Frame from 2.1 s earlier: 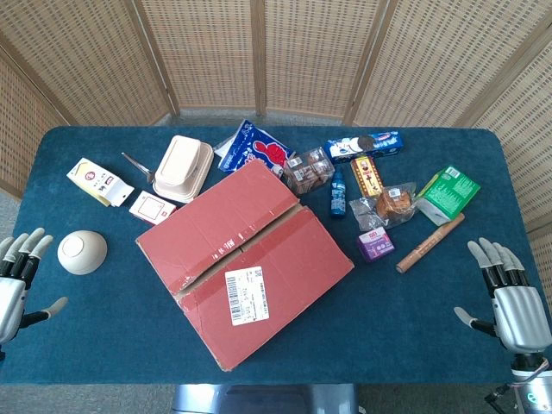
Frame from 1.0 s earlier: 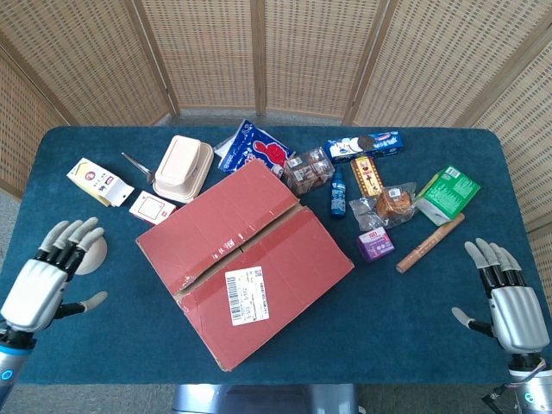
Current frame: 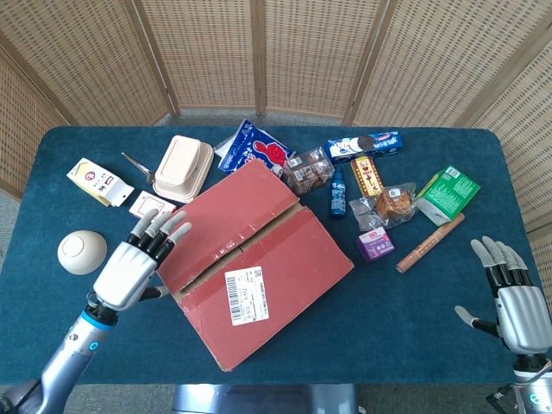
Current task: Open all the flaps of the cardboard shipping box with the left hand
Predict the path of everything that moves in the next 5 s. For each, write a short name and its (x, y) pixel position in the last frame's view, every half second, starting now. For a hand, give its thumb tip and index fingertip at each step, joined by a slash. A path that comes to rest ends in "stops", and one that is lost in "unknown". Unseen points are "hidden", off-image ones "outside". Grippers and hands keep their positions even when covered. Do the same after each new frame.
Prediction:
red cardboard shipping box: (245, 264) (245, 264) (240, 257) (242, 260) (245, 264) (245, 264) (245, 264) (245, 264) (244, 263) (241, 258) (235, 249)
left robot hand: (174, 288)/(190, 225) (159, 260)/(168, 192) (110, 221)/(96, 153) (87, 189)/(65, 120) (111, 221)/(106, 155) (145, 271)/(159, 212) (174, 291)/(192, 235) (190, 283)/(205, 229) (179, 260)/(190, 204) (151, 229)/(152, 169) (122, 209)/(116, 145)

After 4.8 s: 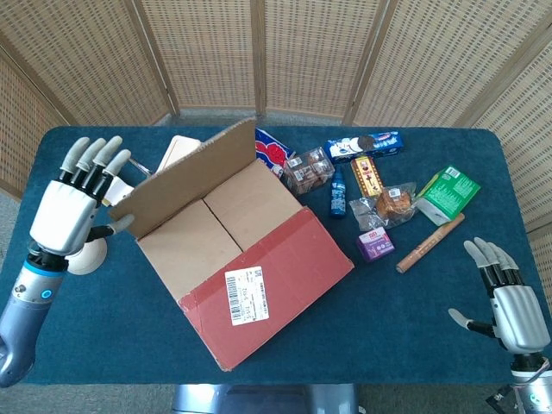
red cardboard shipping box: (238, 254) (229, 243) (233, 248) (235, 250) (235, 250) (235, 250) (235, 250) (235, 250) (235, 251) (240, 255) (248, 264)
left robot hand: (133, 216)/(129, 153) (106, 198)/(98, 133) (138, 222)/(138, 152) (167, 247)/(173, 174) (194, 270)/(207, 199) (233, 293)/(253, 225) (244, 299)/(267, 227) (259, 310)/(287, 228) (279, 324)/(308, 242) (289, 334)/(319, 255) (290, 340)/(320, 264)
right robot hand: (449, 311)/(466, 243) (446, 312)/(461, 244) (442, 315)/(456, 247) (439, 318)/(452, 249) stops

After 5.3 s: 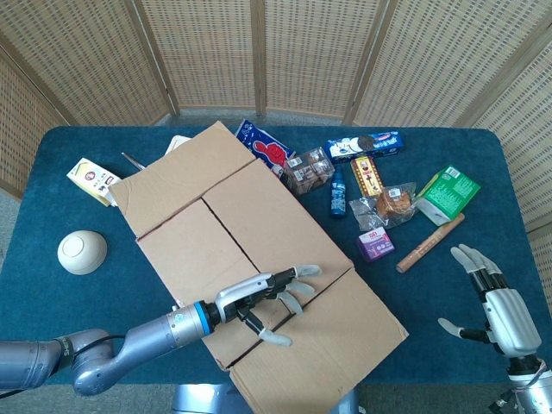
red cardboard shipping box: (253, 269) (253, 269) (253, 269) (253, 269) (253, 269) (253, 269) (253, 269) (253, 269) (254, 268) (255, 267) (264, 259)
left robot hand: (291, 342)/(319, 269) (252, 321)/(277, 246) (215, 296)/(236, 222) (203, 268)/(219, 200) (215, 247)/(229, 184) (229, 241)/(245, 181) (238, 234)/(254, 174) (245, 220)/(260, 154) (259, 196)/(277, 127) (279, 166)/(303, 98) (309, 151)/(334, 83)

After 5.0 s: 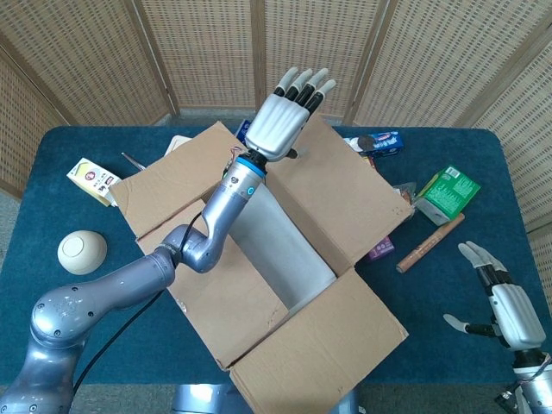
left robot hand: (309, 151)/(334, 83) (278, 181)/(297, 135) (242, 213)/(243, 193) (243, 238)/(240, 217) (259, 243)/(245, 227) (270, 240)/(247, 230) (265, 248)/(241, 238) (260, 250)/(237, 238) (258, 251)/(235, 239) (258, 254)/(234, 242) (251, 257)/(226, 243)
right robot hand: (445, 316)/(460, 246) (437, 317)/(450, 247) (430, 316)/(440, 246) (428, 317)/(437, 247) (428, 319)/(436, 249) (427, 321)/(435, 250) (426, 322)/(434, 252) (425, 323)/(432, 253) stops

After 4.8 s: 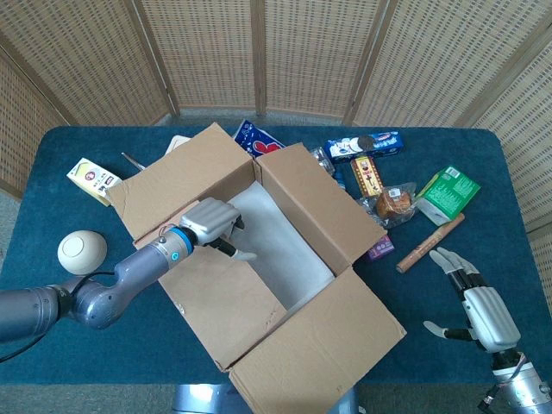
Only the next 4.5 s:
red cardboard shipping box: (255, 265) (255, 265) (255, 265) (255, 265) (255, 265) (254, 265) (251, 267) (243, 270) stops
left robot hand: (255, 256)/(231, 244) (244, 258)/(219, 242) (236, 259)/(213, 242) (228, 266)/(204, 250) (216, 270)/(191, 257) (205, 285)/(179, 270) (187, 312)/(160, 293) (166, 334)/(139, 317) (158, 330)/(133, 316) (131, 291)/(149, 234)
right robot hand: (424, 323)/(430, 253) (421, 324)/(425, 254) (418, 326)/(421, 256) (416, 327)/(417, 257) (415, 327)/(416, 257) (415, 326)/(417, 257) (413, 327)/(414, 259) stops

